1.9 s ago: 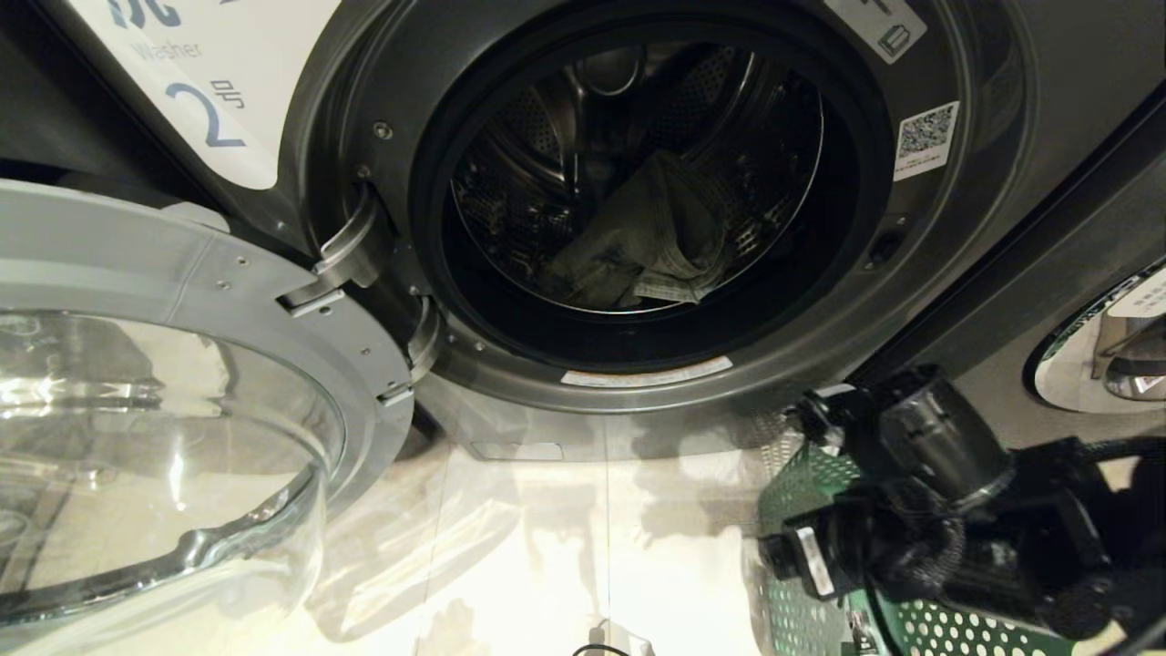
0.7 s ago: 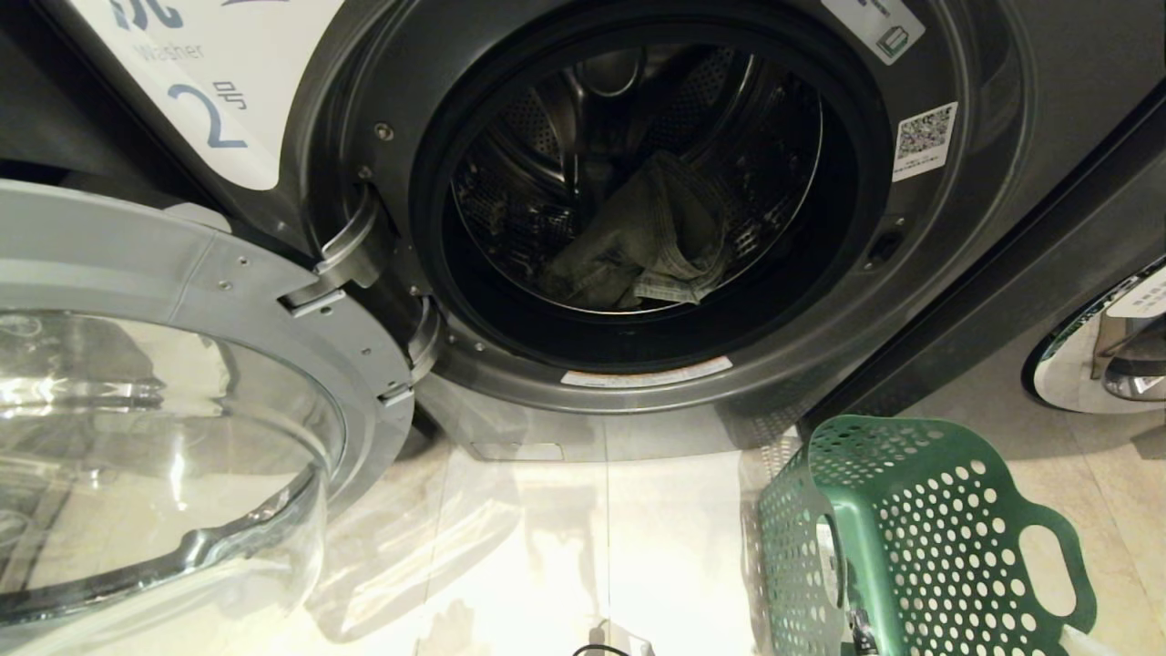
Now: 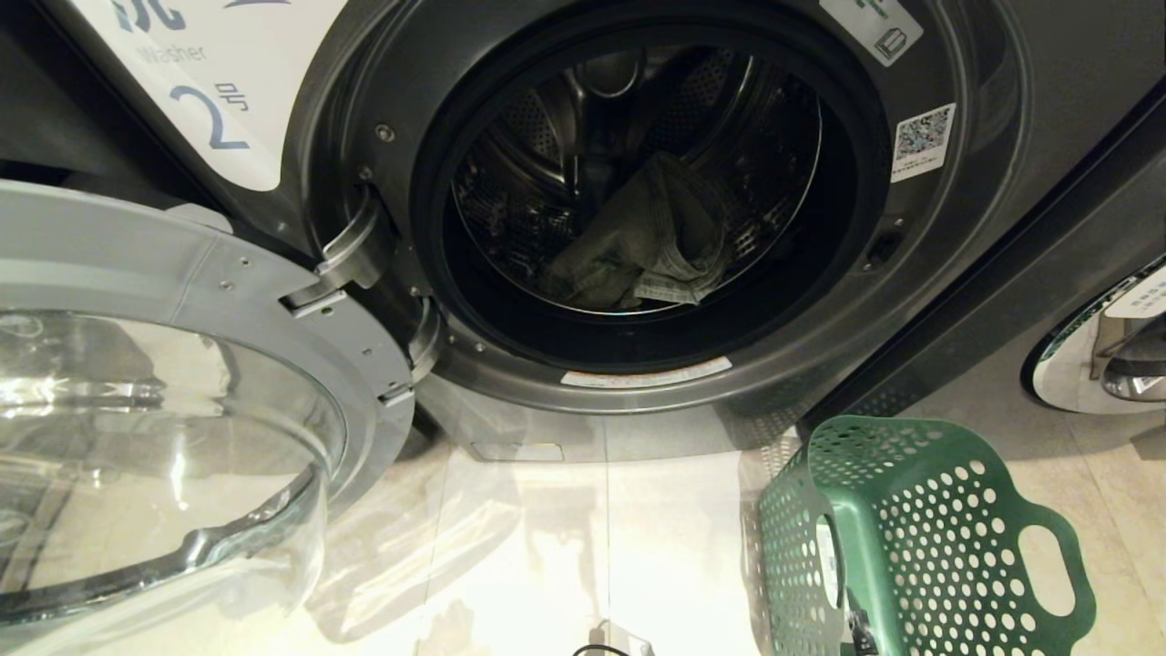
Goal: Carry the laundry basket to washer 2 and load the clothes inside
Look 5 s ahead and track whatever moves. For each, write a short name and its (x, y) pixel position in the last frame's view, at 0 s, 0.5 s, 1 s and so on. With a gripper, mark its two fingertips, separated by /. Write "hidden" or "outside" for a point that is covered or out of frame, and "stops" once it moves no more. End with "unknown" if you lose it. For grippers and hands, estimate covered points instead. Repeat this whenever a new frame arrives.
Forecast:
round washer door with glass window: (146, 434) (146, 434) (146, 434) (146, 434) (146, 434) (147, 434) (150, 434) (156, 435) (173, 439) (189, 443) (203, 453)

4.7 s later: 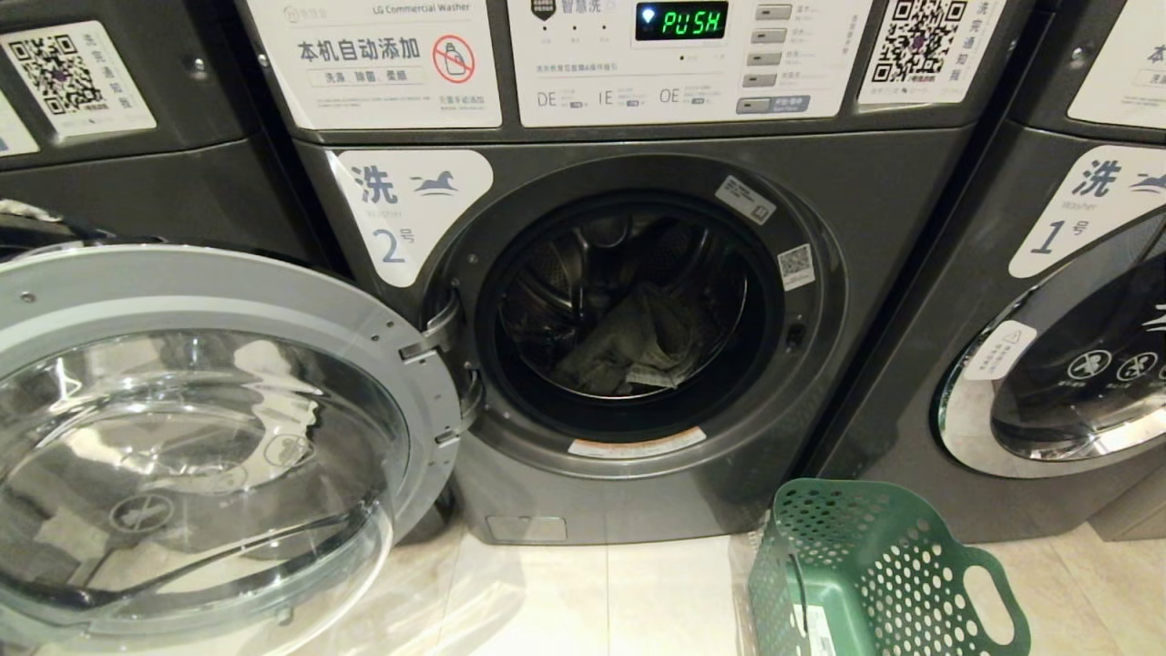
round washer door with glass window: (197, 445) (205, 457) (215, 453) (230, 430) (237, 412) stops
robot's left gripper: outside outside outside outside outside outside outside outside (38, 181)/(42, 180) (16, 233)/(19, 231) (58, 259)/(61, 258)

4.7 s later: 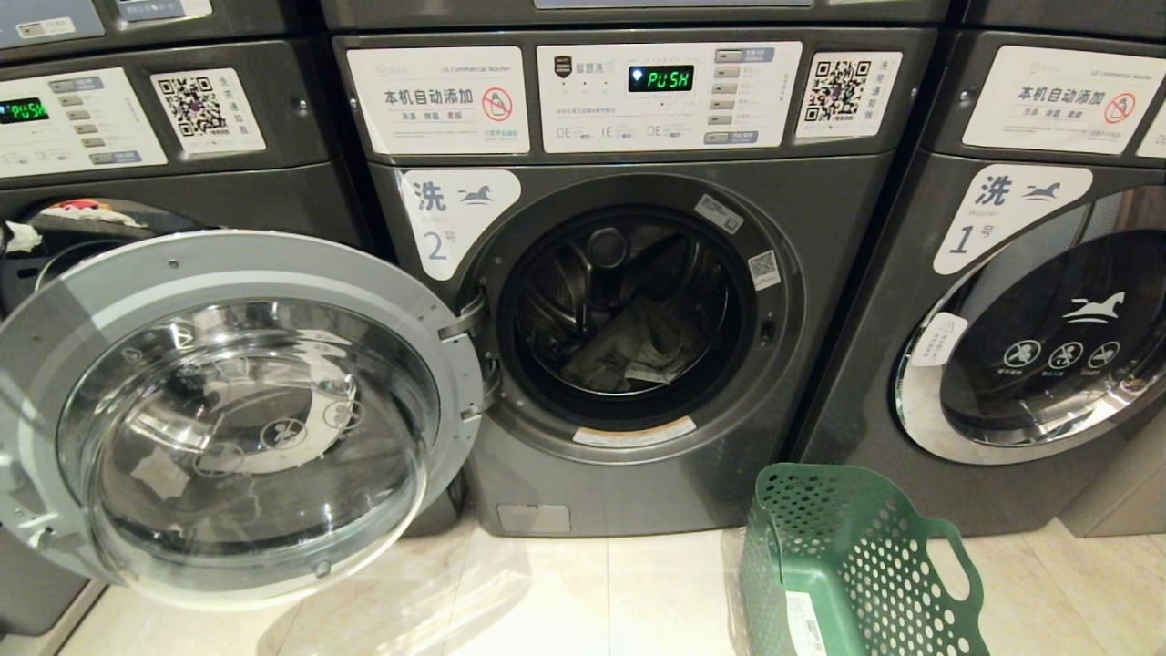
round washer door with glass window: (237, 412) (237, 429) (237, 446) (251, 464) (305, 474) (382, 479) (477, 471) (546, 447) (614, 422) (633, 399) (636, 394)
robot's left gripper: (38, 241)/(41, 240) (67, 285)/(70, 284) (77, 323)/(80, 321) (97, 338)/(101, 336) (145, 373)/(148, 371) (239, 411)/(242, 409) (377, 391)/(379, 391) (499, 359)/(502, 359) (555, 310)/(557, 310) (539, 215)/(542, 214) (489, 183)/(492, 181)
robot's right gripper: outside outside outside outside outside outside outside outside outside (1048, 505)/(1050, 504) (855, 504)/(857, 505)

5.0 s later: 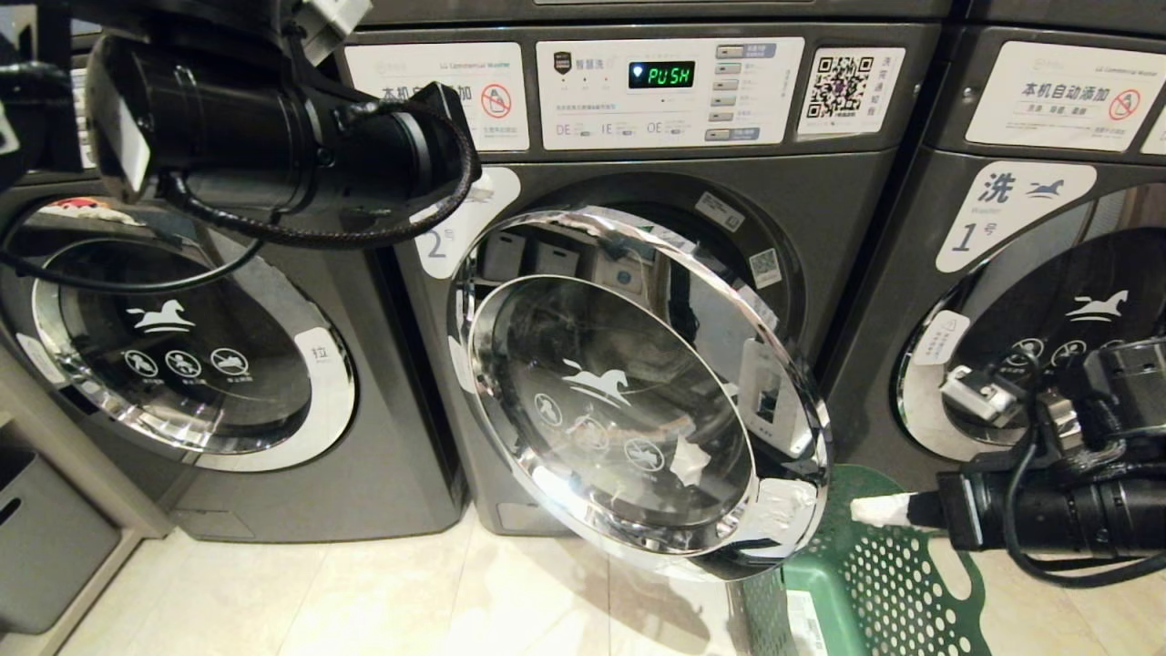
round washer door with glass window: (636, 394) (636, 394) (638, 377) (639, 360) (641, 343) (641, 342) (641, 341) (640, 335) (637, 327) (635, 321) (633, 318)
robot's left gripper: (489, 183)/(492, 181) (489, 200)/(492, 199) (489, 196)/(492, 194) (480, 198)/(483, 196) (480, 211)/(483, 210) (482, 219)/(485, 218) (482, 228)/(486, 227) (488, 239)/(492, 238) (493, 243)/(496, 242) stops
robot's right gripper: (855, 504)/(857, 505) (775, 524)/(777, 524) (765, 466)/(767, 466) (794, 420)/(796, 420) (822, 394)/(824, 395) (813, 407)/(815, 407) (793, 402)/(795, 402) (780, 386)/(782, 386) (767, 369)/(769, 369) (763, 345)/(765, 345) (766, 337)/(768, 337)

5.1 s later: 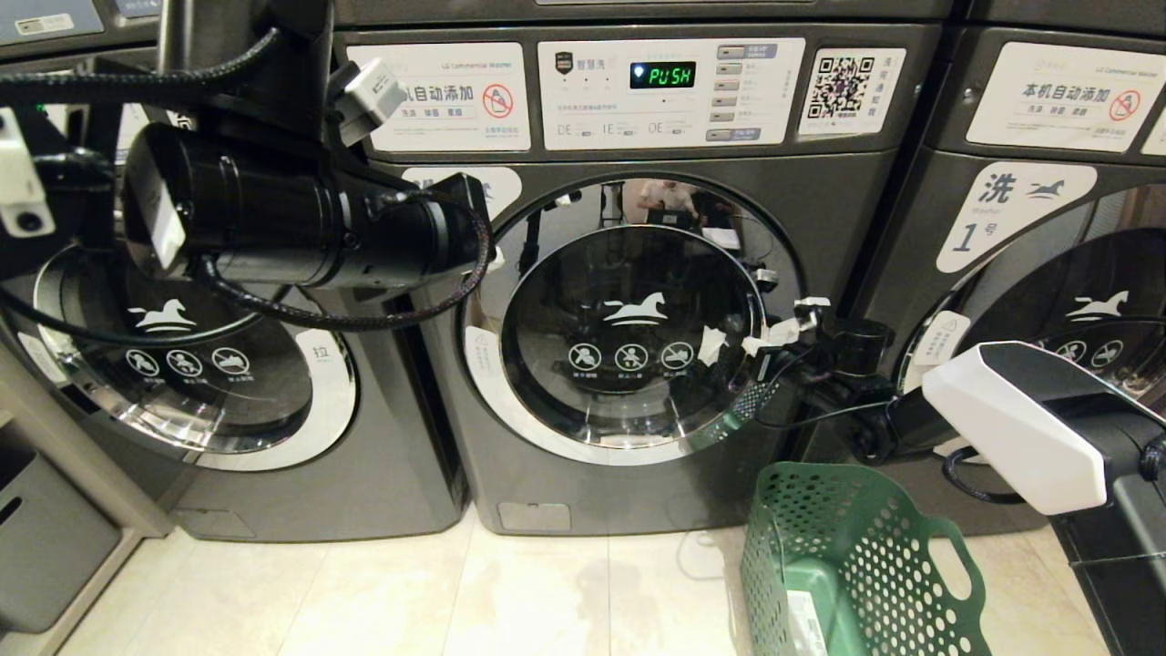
robot's right gripper: (767, 337)/(768, 337) (776, 338)/(777, 338) (781, 333)/(783, 333) (779, 327)/(781, 327) (778, 325)/(780, 325) (781, 334)/(783, 334) (813, 340)/(815, 340) (809, 346)/(812, 346) (782, 335)/(783, 335) (774, 320)/(776, 320) (770, 319)/(772, 319)

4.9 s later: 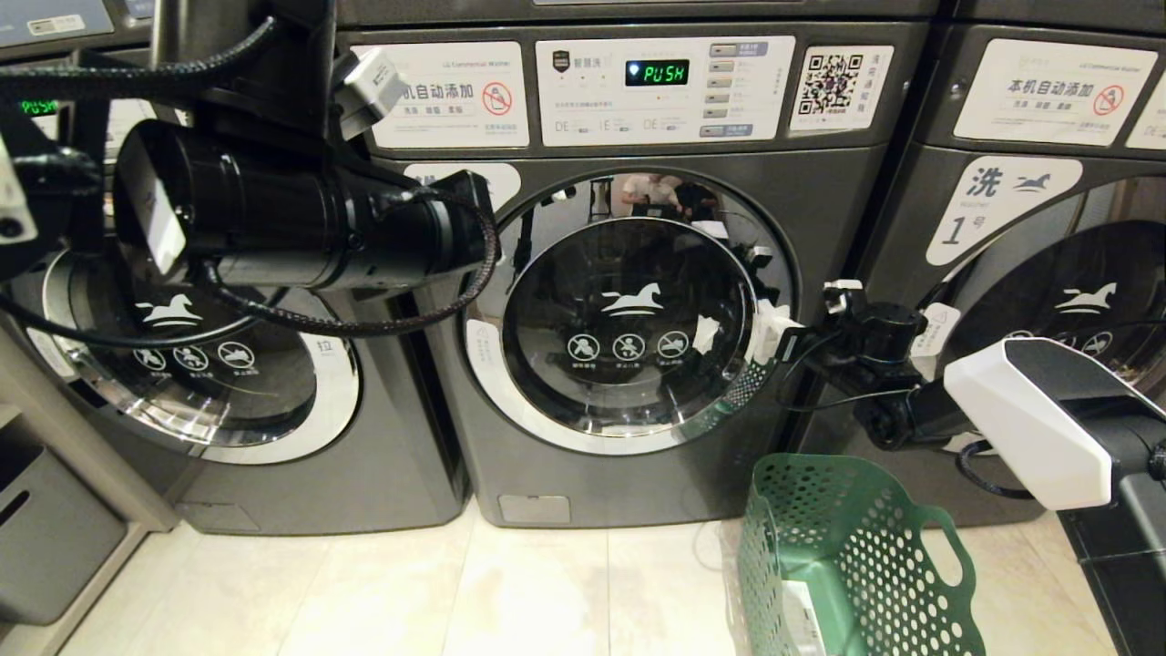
robot's left gripper: (494, 250)/(498, 249) (489, 247)/(492, 245) (419, 256)/(423, 254) (146, 368)/(150, 367) outside outside outside outside outside stops
robot's right gripper: (771, 318)/(773, 318) (775, 343)/(777, 343) (849, 410)/(851, 410) (989, 481)/(992, 481) (1123, 508)/(1128, 508) outside outside outside outside outside outside

